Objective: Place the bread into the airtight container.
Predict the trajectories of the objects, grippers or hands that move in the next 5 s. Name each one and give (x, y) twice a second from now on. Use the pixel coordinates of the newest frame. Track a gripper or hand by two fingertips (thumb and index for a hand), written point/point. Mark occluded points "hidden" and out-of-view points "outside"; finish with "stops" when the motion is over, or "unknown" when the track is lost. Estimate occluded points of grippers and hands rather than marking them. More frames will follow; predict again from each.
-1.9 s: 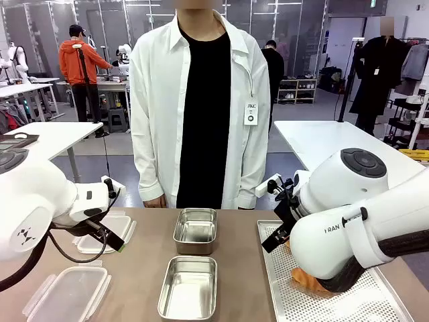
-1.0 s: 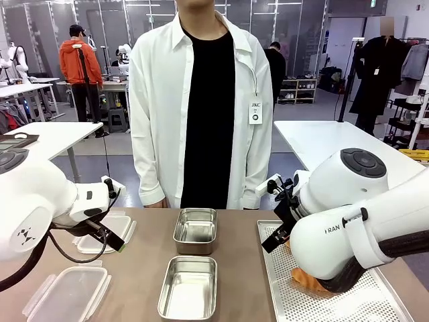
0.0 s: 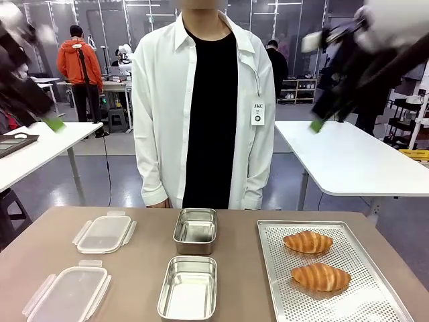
robot's left gripper: (71, 141)/(47, 136) outside outside stops
robot's right gripper: (334, 123)/(308, 134) outside/(415, 91) outside outside outside (393, 168)/(404, 194) (373, 215)/(388, 245) (371, 220)/(386, 249) (365, 226)/(381, 256) (345, 240)/(359, 268) (333, 249)/(346, 277)

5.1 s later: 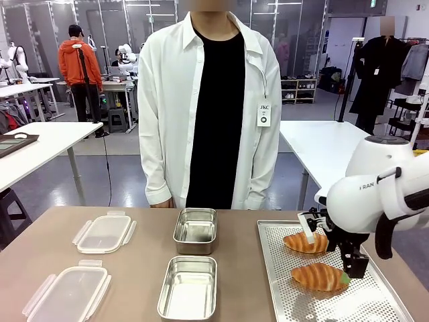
large croissant: (320, 277) (320, 277) (320, 277) (316, 271) (308, 254) (278, 256) (235, 270) (205, 279) (201, 278) (200, 277) (200, 265)
hand on the left: (172, 209)/(167, 217) (174, 209)/(169, 217) (174, 209)/(169, 217) (174, 209)/(169, 217) (175, 208)/(169, 216) (178, 208)/(172, 215) (183, 207)/(177, 214) (185, 206)/(179, 213) (180, 205)/(175, 213) (166, 207)/(161, 215) (152, 209)/(146, 217)
robot's right gripper: (331, 252)/(344, 280) (325, 262)/(337, 289) (322, 268)/(330, 293) (321, 271)/(327, 289) (316, 252)/(320, 267) (287, 251)/(289, 267) (242, 265)/(241, 284) (209, 274)/(207, 293) (208, 273)/(206, 291) (207, 275)/(203, 293) (210, 264)/(196, 277)

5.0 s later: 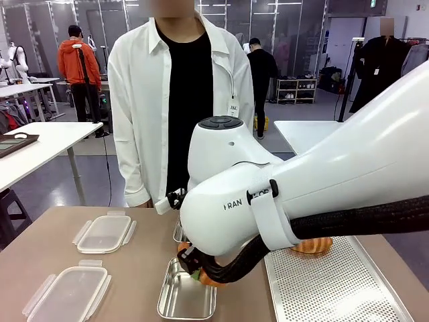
large croissant: (200, 265) (196, 278) (191, 291) (188, 293) (185, 295) stops
hand on the left: (152, 209)/(146, 217) (153, 209)/(147, 217) (164, 207)/(158, 215) (166, 208)/(161, 215) (169, 208)/(164, 215) (174, 208)/(168, 215) (179, 207)/(173, 215) (183, 205)/(177, 212) (180, 202)/(174, 210) (137, 217)/(129, 220) (109, 292)/(89, 295)
hand on the right: outside outside outside outside outside outside outside outside outside (242, 205)/(244, 209) (218, 197)/(219, 209)
robot's right gripper: (210, 264)/(196, 277) (204, 277)/(185, 284) (200, 288)/(180, 294) (201, 286)/(173, 294) (205, 282)/(171, 291) (205, 282)/(170, 292) (205, 282)/(170, 292) (205, 281)/(170, 290) (210, 226)/(176, 237) (270, 184)/(243, 195) (334, 178)/(316, 191)

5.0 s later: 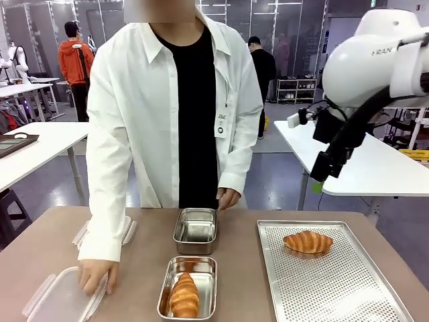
large clear plastic lid: (68, 297) (90, 268) (173, 281) (189, 285) stops
hand on the left: (109, 292)/(89, 295) (101, 234)/(78, 245) (151, 264)/(139, 281) (167, 273)/(155, 288) (172, 281)/(159, 297) (175, 292)/(163, 312) (184, 300)/(175, 316) (191, 291)/(183, 299) (169, 217)/(162, 223) (178, 201)/(172, 206) (177, 199)/(172, 203)
hand on the right: (218, 197)/(219, 209) (200, 202)/(200, 217) (210, 261)/(223, 276) (212, 274)/(227, 290) (206, 267)/(218, 287) (196, 254)/(202, 280) (189, 244)/(194, 276) (184, 237)/(192, 274) outside (257, 203)/(260, 205) (258, 200)/(261, 203)
robot's right gripper: (334, 178)/(316, 191) (340, 180)/(322, 194) (343, 184)/(332, 200) (349, 187)/(363, 208) (352, 174)/(372, 196) outside outside outside outside outside outside

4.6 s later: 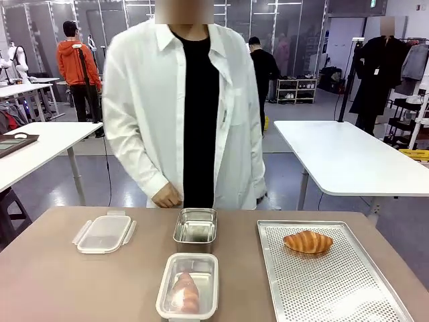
hand on the left: (181, 201)/(176, 206) (176, 199)/(171, 202) (171, 199)/(167, 200) (163, 202)/(160, 204) (147, 204)/(144, 207) (162, 206)/(158, 209) (164, 205)/(160, 209) (163, 205)/(158, 208) (166, 205)/(162, 208) stops
hand on the right: (257, 203)/(260, 205) (258, 200)/(261, 203) (251, 199)/(254, 204) (222, 208)/(226, 215) (223, 210)/(228, 217) (229, 213)/(233, 221) (233, 215)/(238, 222) (237, 215)/(242, 223) stops
robot's right gripper: outside (426, 165)/outside (350, 193)/(362, 221) (337, 203)/(347, 230) (333, 201)/(343, 228) (315, 207)/(323, 229) (310, 212)/(316, 232) (309, 218)/(314, 237) (309, 223)/(313, 240) (310, 223)/(314, 239) (309, 230)/(314, 246)

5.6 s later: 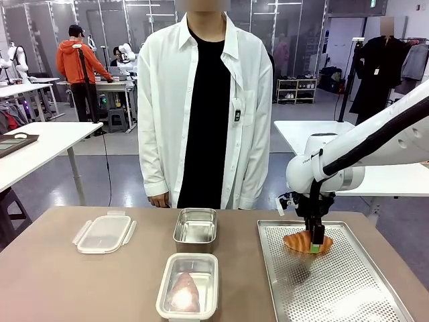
small croissant: (308, 242) (305, 233) (283, 213) (236, 219) (211, 223) (209, 219) (206, 213) (205, 213) (201, 217) (197, 224) (196, 229)
robot's right gripper: (309, 240)/(313, 252) (307, 234)/(309, 243) (287, 213)/(289, 223) (235, 220)/(233, 231) (214, 223)/(212, 234) (215, 222)/(213, 233) (209, 209)/(203, 218) (203, 201)/(190, 204) (207, 218)/(193, 218) (205, 222)/(184, 222) (208, 221)/(181, 221)

